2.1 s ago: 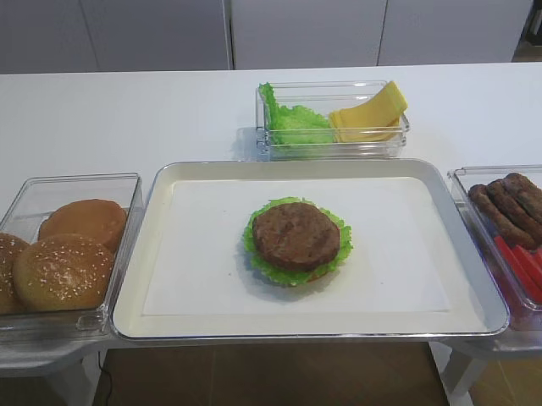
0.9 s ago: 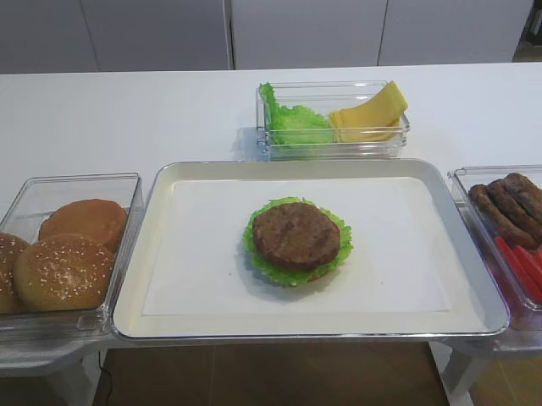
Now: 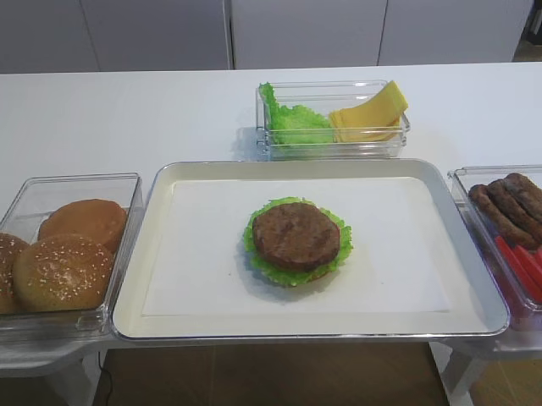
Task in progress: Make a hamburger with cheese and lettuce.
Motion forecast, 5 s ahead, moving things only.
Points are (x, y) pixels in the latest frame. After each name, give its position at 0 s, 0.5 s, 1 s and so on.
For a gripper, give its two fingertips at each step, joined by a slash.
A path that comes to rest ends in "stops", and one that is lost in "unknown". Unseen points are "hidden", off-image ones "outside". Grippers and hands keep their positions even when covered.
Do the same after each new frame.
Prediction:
yellow cheese slice: (373, 111) (373, 111) (373, 111) (373, 111) (373, 111) (373, 111) (373, 111) (379, 104) (395, 83) (412, 63) (359, 110)
robot's right gripper: outside outside (461, 61)/(490, 69) (407, 76)/(428, 82) (393, 97)/(409, 102) (394, 102)/(403, 105) (398, 104)/(399, 105) (399, 96)/(400, 96) (407, 60)/(408, 60) (425, 22)/(426, 23) (382, 98)/(383, 98)

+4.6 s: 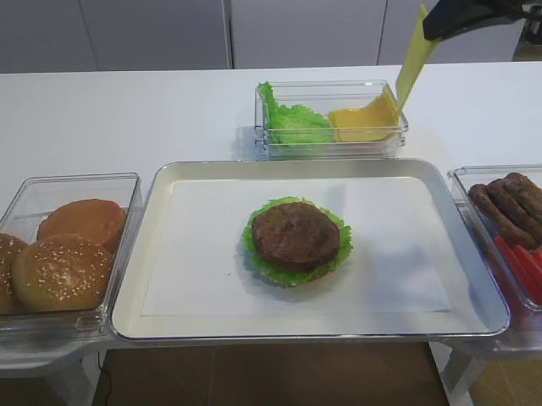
yellow cheese slice: (415, 59) (345, 122) (275, 185) (261, 214) (275, 218) (284, 223) (291, 228) (296, 232) (302, 234) stops
robot's right gripper: (425, 29)/(426, 29) (361, 118)/(362, 118) (266, 170)/(267, 170) (266, 189)/(267, 189) (302, 198)/(303, 198) (321, 197)/(321, 197) (324, 214)/(324, 214) (333, 217)/(337, 216) (326, 221)/(367, 207) (374, 155)/(416, 146) (497, 148)/(540, 147)

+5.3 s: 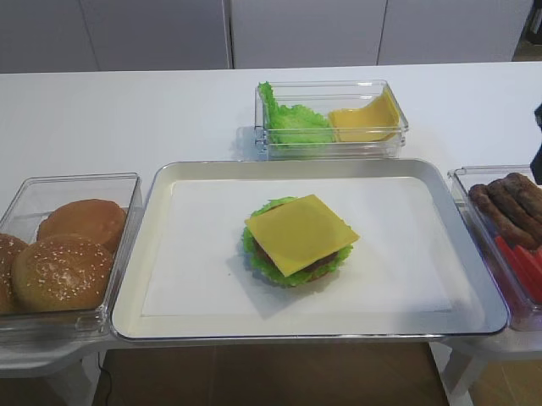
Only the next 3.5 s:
robot's right gripper: (538, 171)/outside outside outside stops

